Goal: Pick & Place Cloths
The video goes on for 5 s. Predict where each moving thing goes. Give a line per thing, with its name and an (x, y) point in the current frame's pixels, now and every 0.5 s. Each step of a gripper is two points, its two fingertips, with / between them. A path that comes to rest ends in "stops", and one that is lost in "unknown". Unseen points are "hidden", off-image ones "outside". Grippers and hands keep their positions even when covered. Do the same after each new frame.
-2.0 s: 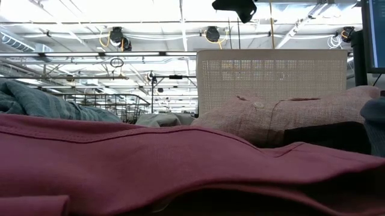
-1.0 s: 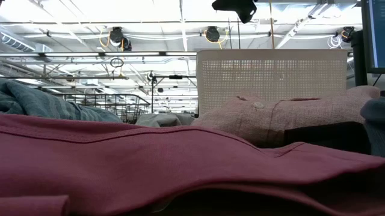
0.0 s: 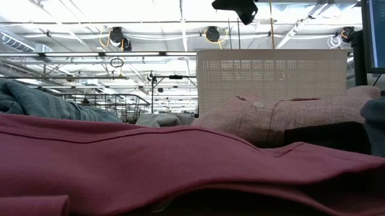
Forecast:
robot's right gripper: outside/(215, 3) outside outside outside/(352, 17) outside outside outside outside outside outside outside

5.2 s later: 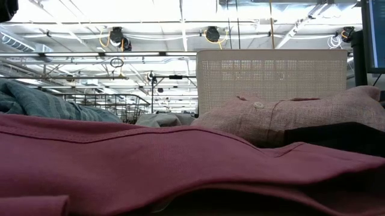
dark blue-gray cloth: hidden hidden hidden hidden hidden (351, 103) (320, 82) hidden hidden hidden hidden

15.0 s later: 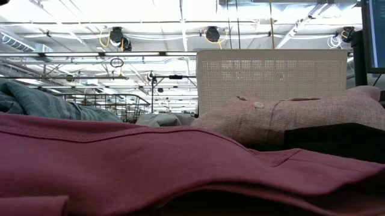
maroon garment: (171, 169) (171, 169) (171, 169) (171, 169) (171, 169) (169, 167) (166, 165) (157, 161) (124, 147) (91, 133) hidden
robot's right gripper: outside outside outside (270, 41)/(247, 40) (236, 2)/outside (264, 127)/(212, 101) (256, 148)/(205, 120) (236, 175)/(194, 149) (215, 165)/(211, 162) (178, 76)/(178, 76) outside

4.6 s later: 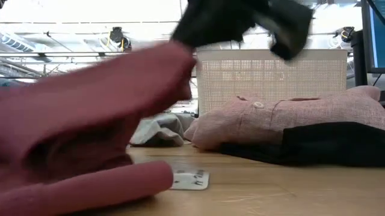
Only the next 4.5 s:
robot's right gripper: (170, 51)/(170, 51) outside outside outside outside outside outside outside outside outside

